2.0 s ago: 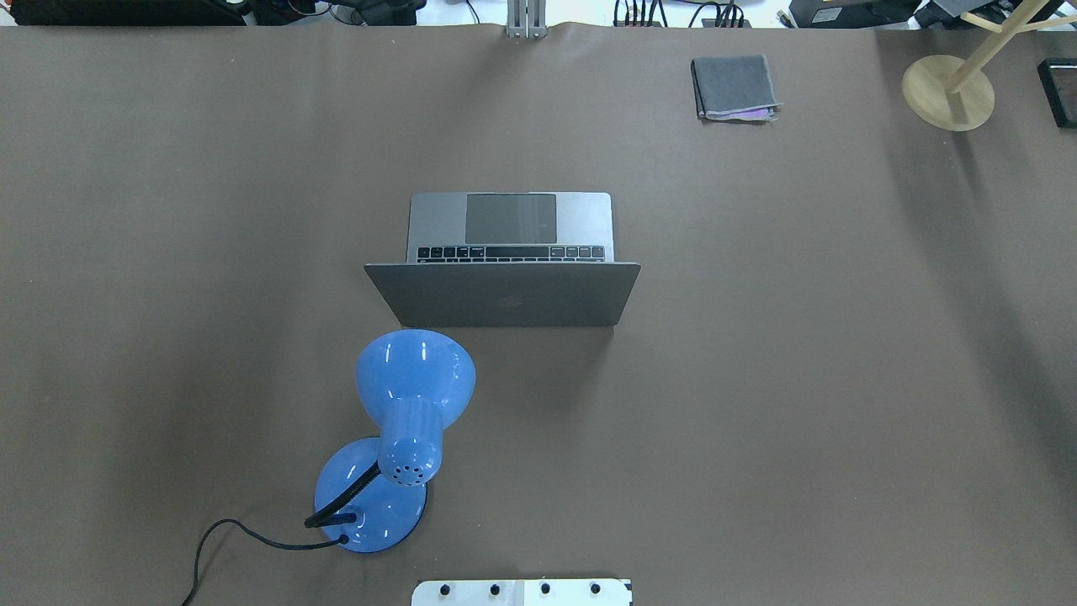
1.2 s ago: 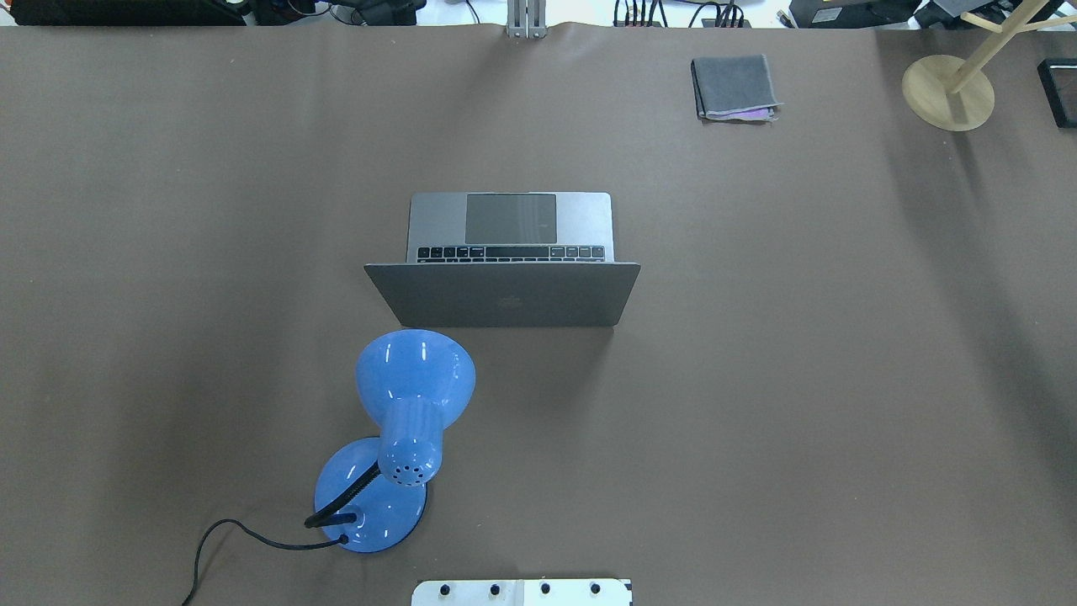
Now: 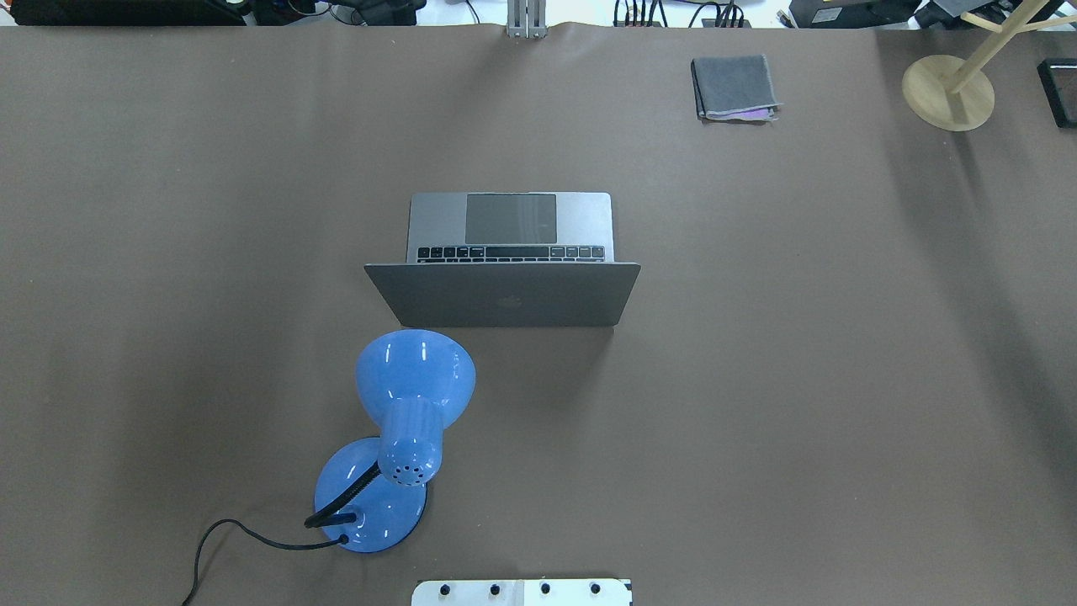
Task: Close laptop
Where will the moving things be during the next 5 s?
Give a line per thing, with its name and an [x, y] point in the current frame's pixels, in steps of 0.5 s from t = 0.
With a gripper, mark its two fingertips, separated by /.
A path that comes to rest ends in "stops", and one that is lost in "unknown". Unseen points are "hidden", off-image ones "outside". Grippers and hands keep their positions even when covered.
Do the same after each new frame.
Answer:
robot's left gripper: outside outside outside outside [49, 117]/[114, 98] [172, 143]/[229, 114] [256, 170]/[274, 159] [333, 224]/[333, 224] [364, 266]/[364, 266] [378, 293]/[378, 293] [395, 320]/[395, 320]
robot's right gripper: outside outside outside [1054, 140]/outside [939, 110]/[1001, 118] [838, 127]/[890, 140] [757, 184]/[768, 189] [681, 257]/[681, 257] [638, 312]/[638, 312] [623, 334]/[623, 334] [616, 340]/[616, 340]

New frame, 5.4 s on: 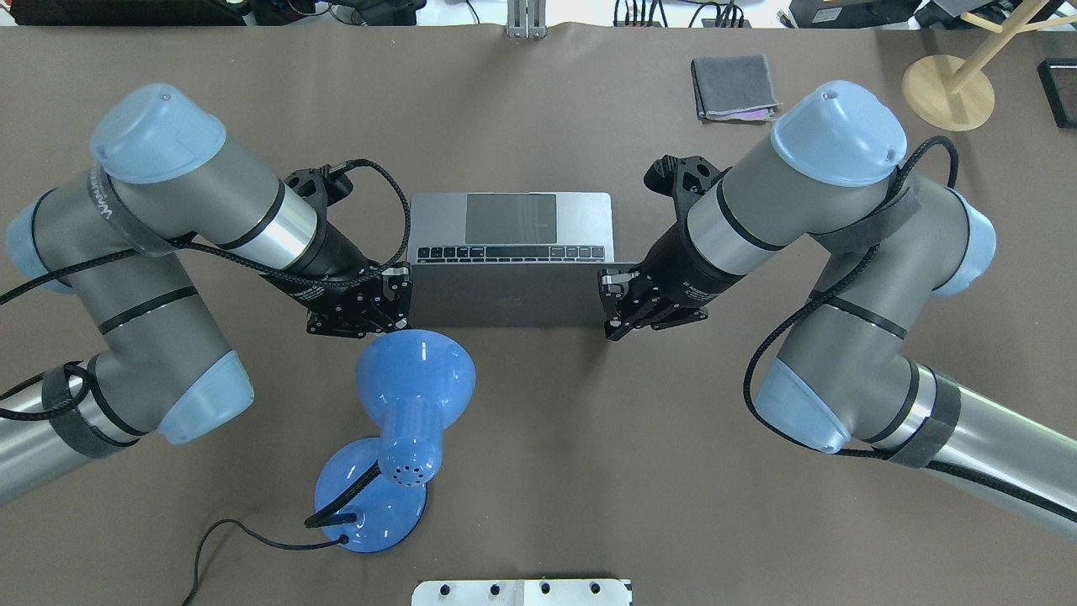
robot's left gripper: [408, 336]/[408, 336] [415, 335]/[415, 335] [433, 325]/[433, 325] [452, 299]/[452, 299] [468, 253]/[468, 253] [469, 232]/[469, 232] [462, 225]/[462, 225] [462, 224]/[462, 224] [472, 214]/[472, 214] [434, 190]/[458, 178] [268, 141]/[337, 116]
robot's right gripper: [608, 333]/[608, 333] [596, 323]/[596, 323] [578, 305]/[578, 305] [563, 274]/[563, 274] [553, 242]/[553, 242] [543, 222]/[543, 222] [548, 215]/[548, 215] [551, 214]/[551, 214] [542, 189]/[542, 190] [572, 138]/[594, 146] [692, 114]/[755, 129]

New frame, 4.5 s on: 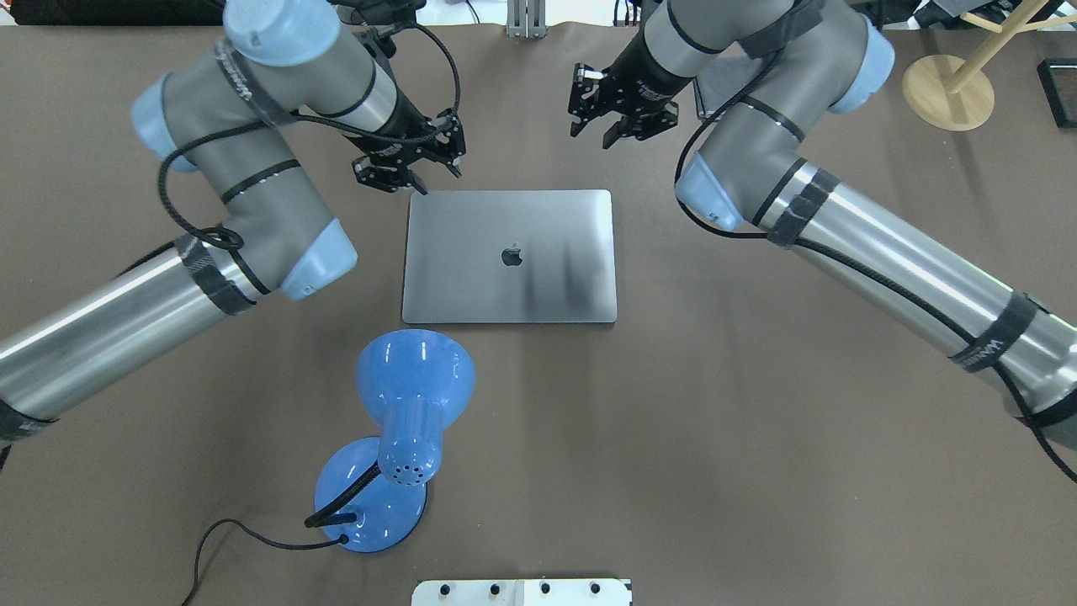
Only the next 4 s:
robot's left gripper: [431, 189]/[455, 176] [262, 140]/[332, 115] [50, 103]/[137, 91] outside outside outside outside stops
robot's right gripper: [574, 136]/[598, 145] [696, 114]/[760, 129] [868, 127]/[935, 126] [1012, 154]/[1075, 149] [1053, 189]/outside [1064, 200]/outside [1075, 199]/outside outside outside

